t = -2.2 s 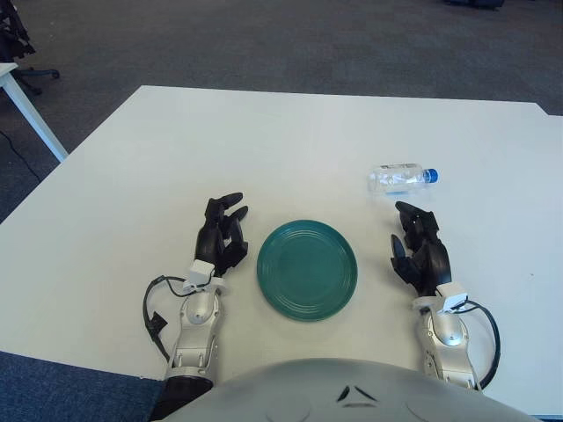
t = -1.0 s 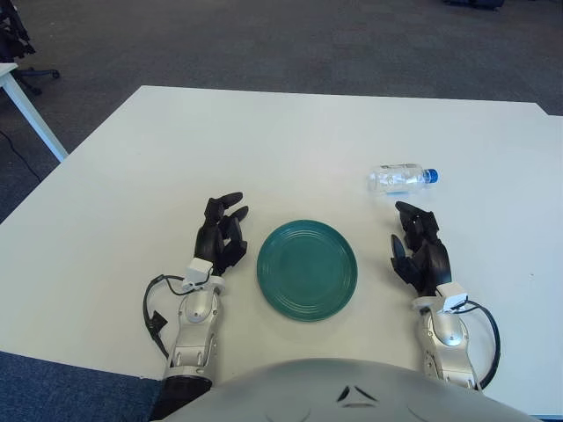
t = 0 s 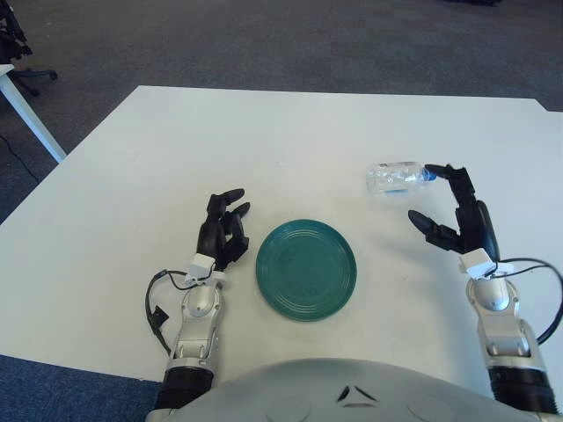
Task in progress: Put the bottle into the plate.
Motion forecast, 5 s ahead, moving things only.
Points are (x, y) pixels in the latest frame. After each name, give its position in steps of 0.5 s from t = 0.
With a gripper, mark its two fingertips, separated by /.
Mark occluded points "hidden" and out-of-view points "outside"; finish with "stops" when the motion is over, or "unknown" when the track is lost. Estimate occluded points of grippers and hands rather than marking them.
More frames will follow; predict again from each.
left gripper: (237, 215)/(244, 192) (238, 213)/(246, 189) (239, 211)/(248, 186) (240, 210)/(249, 184) (238, 209)/(248, 184) (238, 208)/(249, 184) (234, 216)/(245, 189) (230, 219)/(242, 191) (228, 219)/(240, 193) (226, 222)/(239, 195) (223, 229)/(238, 200)
right gripper: (409, 212)/(426, 166) (400, 207)/(403, 156) (391, 202)/(380, 146) (384, 197)/(365, 140) (379, 190)/(362, 139) (381, 186)/(365, 135) (382, 182)/(369, 132) (384, 181)/(372, 131) (385, 183)/(373, 133) (384, 187)/(373, 137) (382, 192)/(372, 143)

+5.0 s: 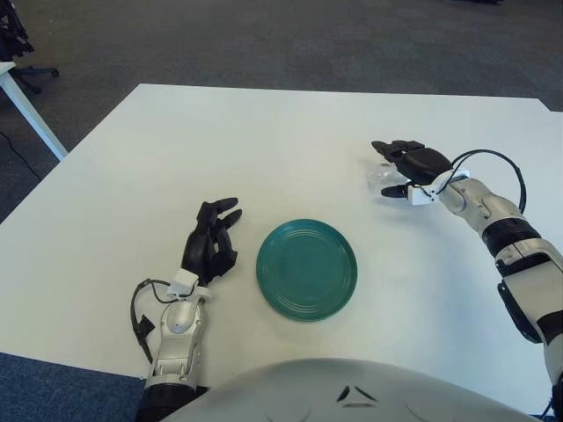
clear plastic bottle with blue cap: (402, 178) (402, 178) (402, 178) (403, 179) (407, 180) (411, 180) (416, 180) (416, 167) (414, 150) (394, 149) (362, 173)
left gripper: (223, 229)/(238, 200) (224, 231)/(238, 202) (224, 233)/(239, 204) (225, 237)/(240, 208) (227, 239)/(241, 210) (228, 240)/(242, 210) (229, 241)/(242, 211) (230, 237)/(243, 208) (232, 233)/(244, 204) (232, 221)/(246, 193) (235, 213)/(249, 187)
right gripper: (382, 192)/(372, 143) (381, 194)/(373, 146) (379, 196)/(374, 148) (379, 197)/(376, 149) (381, 198)/(379, 153) (383, 200)/(384, 160) (386, 202)/(389, 167) (385, 190)/(387, 155) (385, 174)/(384, 138) (374, 176)/(370, 140) (347, 203)/(336, 167)

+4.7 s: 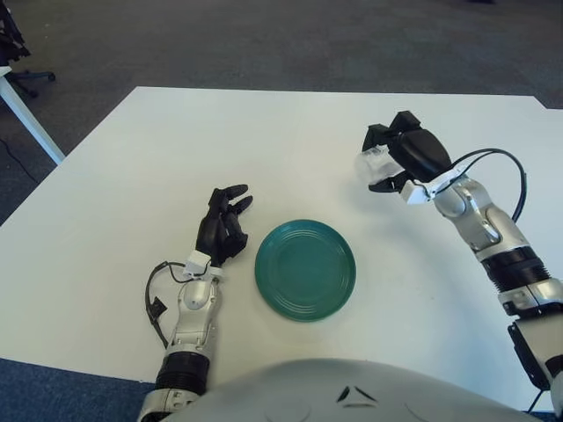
clear plastic bottle with blue cap: (387, 159) (345, 182) (329, 216) (320, 244) (317, 259) (315, 262) (314, 263) (319, 266) (330, 237) (341, 211) (355, 199)
left gripper: (233, 214)/(247, 187) (236, 213)/(250, 186) (233, 216)/(246, 190) (232, 217)/(244, 192) (231, 217)/(244, 192) (231, 217)/(244, 192) (232, 216)/(245, 189) (233, 226)/(247, 196) (233, 220)/(245, 190) (233, 215)/(245, 185) (236, 210)/(250, 183)
right gripper: (369, 187)/(363, 151) (333, 214)/(318, 177) (325, 249)/(301, 212) (325, 279)/(293, 243) (326, 296)/(292, 261) (324, 300)/(290, 266) (320, 302)/(289, 266) (329, 307)/(274, 251) (334, 270)/(294, 207) (341, 237)/(316, 168) (355, 217)/(341, 156)

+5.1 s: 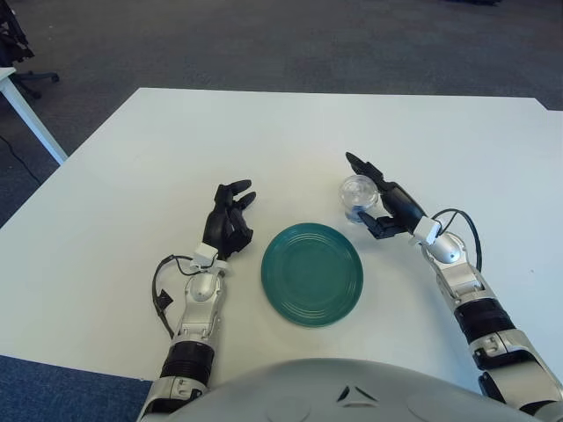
clear plastic bottle with blue cap: (358, 197) (364, 191) (359, 192) (360, 191) (355, 189) (349, 186) (342, 192) (334, 209) (327, 236) (325, 253) (326, 259)
right gripper: (358, 213)/(347, 154) (364, 207)/(351, 154) (360, 206)/(345, 156) (361, 205)/(346, 157) (353, 209)/(336, 163) (345, 212)/(326, 169) (340, 221)/(317, 181) (339, 239)/(309, 203) (337, 268)/(299, 236) (337, 287)/(297, 255) (340, 294)/(299, 262)

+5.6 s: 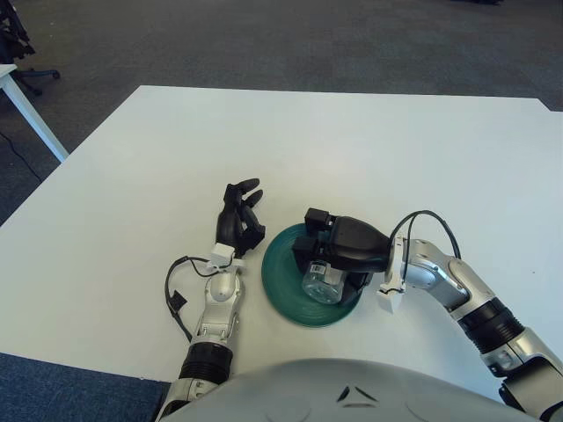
clear plastic bottle with blue cap: (328, 266) (328, 267) (329, 268) (333, 266) (339, 266) (343, 263) (347, 260) (350, 251) (351, 244) stops
green plate: (312, 274) (313, 272) (313, 270) (315, 269) (321, 270) (325, 268) (330, 265) (335, 263) stops
left gripper: (247, 207)/(259, 181) (250, 206)/(261, 180) (252, 205)/(262, 179) (253, 204)/(262, 177) (251, 203)/(259, 176) (251, 201)/(257, 175) (251, 201)/(256, 173) (250, 198)/(257, 171) (249, 195)/(258, 168) stops
right gripper: (342, 302)/(302, 270) (342, 304)/(302, 272) (342, 306)/(302, 273) (346, 306)/(296, 263) (354, 304)/(286, 250) (358, 303)/(289, 246) (363, 298)/(293, 243) (367, 284)/(297, 234) (368, 273)/(299, 225) stops

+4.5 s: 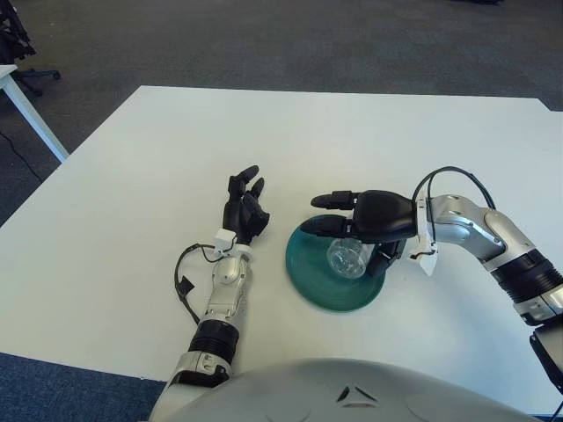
right gripper: (369, 273)/(301, 228) (371, 273)/(301, 228) (373, 272)/(303, 227) (374, 273)/(303, 228) (374, 272)/(302, 228) (372, 269)/(302, 225) (370, 266)/(301, 222) (370, 268)/(301, 223) (371, 267)/(302, 222) (366, 247)/(306, 198) (358, 221)/(311, 165)

